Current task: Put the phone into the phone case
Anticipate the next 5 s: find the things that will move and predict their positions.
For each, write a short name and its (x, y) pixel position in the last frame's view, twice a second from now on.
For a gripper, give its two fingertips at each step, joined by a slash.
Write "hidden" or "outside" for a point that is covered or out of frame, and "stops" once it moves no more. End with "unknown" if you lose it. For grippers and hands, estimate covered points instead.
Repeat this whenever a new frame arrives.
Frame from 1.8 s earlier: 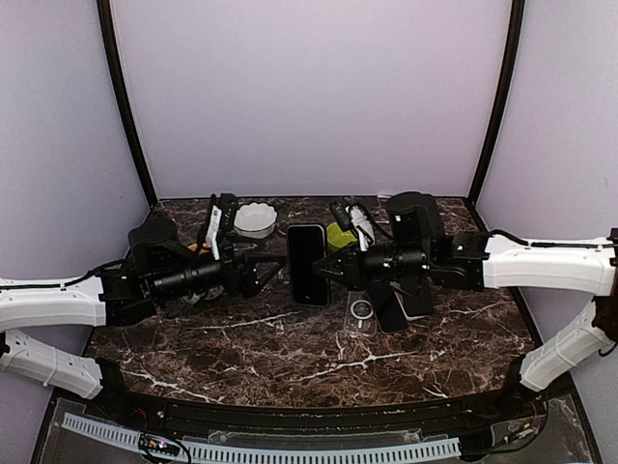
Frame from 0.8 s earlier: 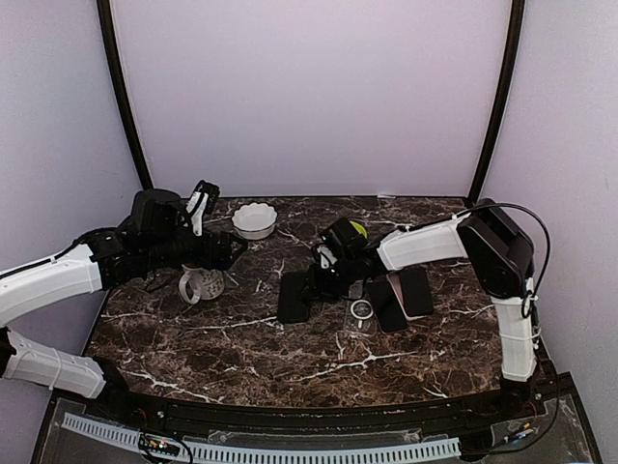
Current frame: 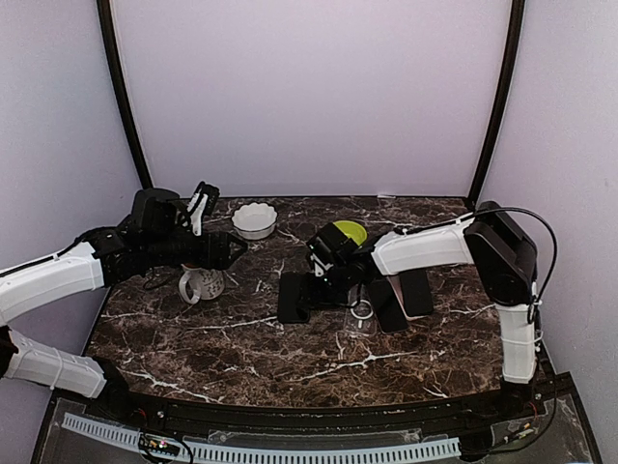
black phone with silver edge: (387, 305) (387, 305) (386, 305) (380, 304) (377, 307) (378, 306) (387, 286) (373, 295) (363, 308) (361, 315) (362, 324)
clear case with white ring: (361, 309) (361, 309) (362, 310) (363, 311) (360, 313) (360, 313) (360, 313) (360, 313) (361, 314) (361, 316) (362, 324)
robot's left gripper: (221, 241)/(246, 247) (222, 242)/(246, 247) (226, 247)/(249, 253) (226, 248)/(250, 254) (228, 251)/(250, 256) (229, 252)/(250, 257) (255, 263)/(274, 277) (260, 245)/(285, 261) (250, 247)/(277, 263) stops
robot's right gripper: (298, 304)/(312, 305) (344, 279)/(382, 278) (367, 305)/(398, 301) (356, 309)/(386, 306) (356, 309)/(392, 305) (360, 305)/(386, 302) (368, 281)/(396, 279) (346, 281)/(377, 278) (346, 298)/(376, 294) (344, 305)/(374, 301) (343, 317)/(372, 313)

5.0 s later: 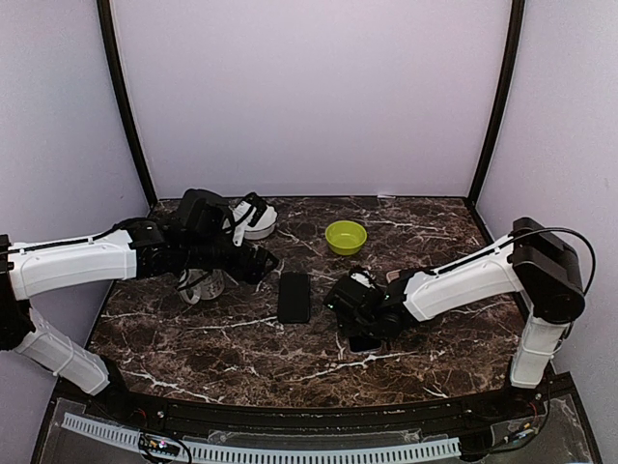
black phone with silver edge: (362, 324) (362, 325) (362, 325) (362, 325) (362, 325) (362, 325) (362, 325) (362, 325) (362, 325) (361, 324) (327, 273)
clear case with white ring: (362, 324) (362, 325) (362, 325) (362, 325) (362, 325) (362, 325) (362, 325) (362, 325) (362, 325) (361, 324) (327, 273)
robot's right gripper: (343, 317)/(372, 312) (343, 317)/(375, 313) (341, 317)/(379, 309) (367, 323)/(382, 323) (376, 333)/(377, 333) (369, 320)/(378, 319) (345, 319)/(351, 317) (336, 323)/(375, 315) (341, 334)/(381, 330) (343, 335)/(375, 332) (307, 303)/(343, 293)

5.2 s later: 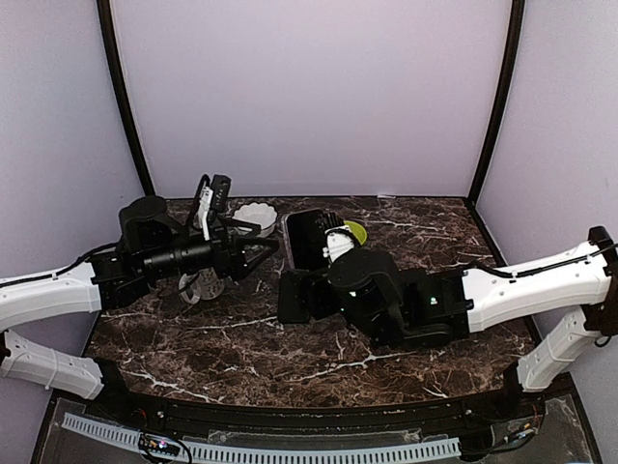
black phone with silver edge: (307, 243) (301, 256) (296, 268) (292, 285) (291, 297) (291, 302) (288, 300) (296, 289) (330, 275) (333, 291) (336, 294)
clear case with white ring: (307, 243) (301, 256) (296, 268) (292, 285) (291, 297) (291, 302) (288, 300) (296, 289) (330, 275) (333, 291) (336, 294)
robot's left gripper: (261, 230)/(278, 246) (277, 232)/(282, 238) (282, 240)/(283, 241) (281, 270)/(281, 273) (280, 282)/(279, 285) (280, 287)/(279, 290) (276, 286)/(275, 290) (272, 282)/(272, 285) (261, 214)/(283, 246) (256, 229)/(282, 258) (254, 229)/(281, 260)
robot's right gripper: (290, 272)/(329, 261) (276, 277)/(316, 257) (277, 280)/(325, 253) (303, 269)/(324, 234) (297, 285)/(298, 281) (290, 275)/(291, 272) (286, 290)/(292, 267) (294, 302)/(295, 299) (336, 277)/(339, 277) (337, 288)/(339, 289) (341, 289)/(348, 291)

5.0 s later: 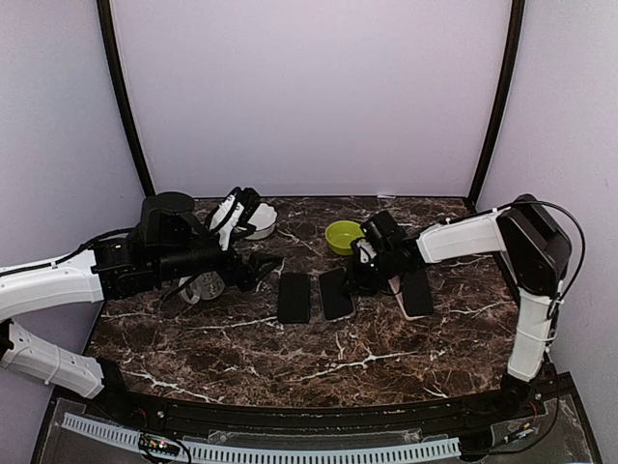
black phone: (415, 292) (415, 292) (415, 292) (415, 292) (415, 292) (415, 292) (415, 292) (414, 302) (403, 330) (401, 322) (400, 322)
pink phone case: (408, 295) (408, 295) (408, 295) (408, 295) (408, 295) (408, 295) (408, 295) (407, 304) (396, 333) (395, 339) (395, 339)
robot's left gripper: (254, 229)/(281, 260) (254, 229)/(281, 259) (254, 229)/(280, 259) (254, 229)/(280, 259) (254, 229)/(280, 259) (256, 232)/(283, 263) (257, 233)/(283, 264) (257, 233)/(283, 264) (257, 233)/(283, 264) (258, 236)/(283, 268) (261, 240)/(285, 272)
robot's right gripper: (340, 289)/(348, 291) (341, 296)/(356, 300) (339, 304)/(354, 308) (336, 307)/(351, 311) (378, 266)/(415, 269) (405, 279)/(440, 275) (397, 283)/(427, 280) (399, 288)/(424, 286) (379, 326)/(406, 324) (383, 307)/(407, 301) (382, 309)/(405, 302)

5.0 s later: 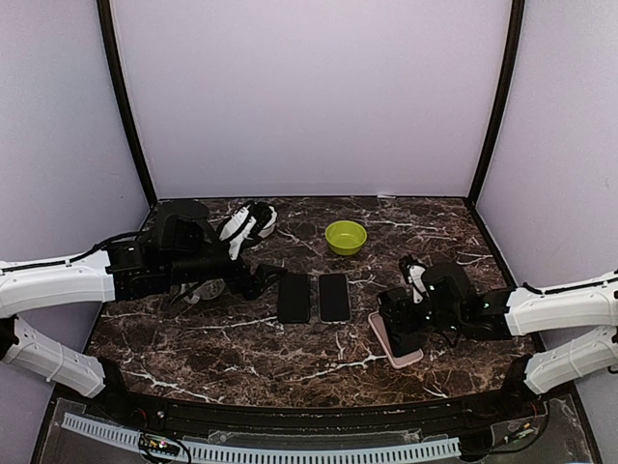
black phone: (400, 322) (395, 334) (395, 343) (394, 348) (394, 348) (394, 348) (394, 348) (394, 348) (394, 348) (392, 348) (323, 290)
pink phone case: (395, 339) (393, 344) (393, 348) (394, 348) (394, 348) (394, 348) (394, 348) (394, 348) (394, 348) (392, 348) (323, 290)
robot's right gripper: (382, 309)/(405, 302) (376, 324)/(399, 315) (376, 332)/(401, 326) (375, 335)/(401, 329) (373, 343)/(410, 334) (393, 340)/(413, 338) (402, 349)/(410, 348) (382, 348)/(420, 343) (374, 361)/(413, 356) (379, 363)/(411, 354) (310, 318)/(344, 303)

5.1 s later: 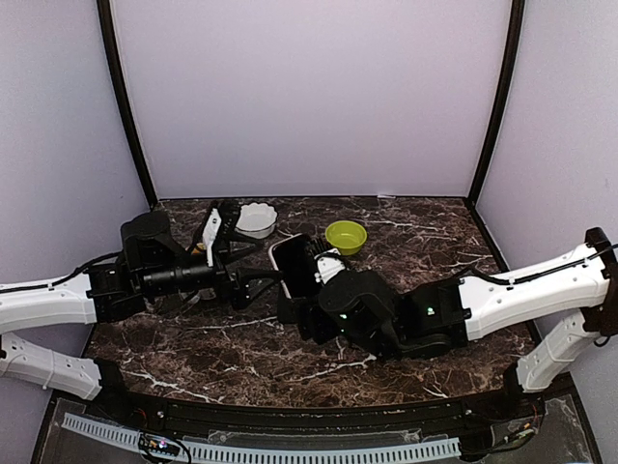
black phone: (297, 268) (273, 258) (267, 271) (270, 307) (270, 306) (271, 288) (255, 274) (253, 266) (254, 270) (257, 277) (262, 285)
pink phone case: (297, 268) (273, 258) (267, 271) (270, 307) (270, 306) (271, 288) (255, 274) (253, 266) (254, 270) (257, 277) (262, 285)
robot's left gripper: (263, 244)/(281, 275) (259, 241)/(263, 249) (265, 257)/(265, 259) (265, 295)/(265, 298) (265, 294)/(264, 298) (264, 285)/(263, 288) (246, 267)/(246, 270) (246, 259)/(245, 263) (245, 264)/(244, 268) (248, 271)/(247, 275) (257, 283)/(256, 287)
robot's right gripper: (290, 301)/(325, 286) (256, 288)/(292, 267) (266, 283)/(311, 249) (276, 292)/(288, 257) (277, 288)/(278, 285) (285, 269)/(287, 264) (286, 301)/(301, 271) (282, 298)/(283, 297) (277, 309)/(287, 282) (265, 266)/(266, 261) (264, 279)/(274, 248)

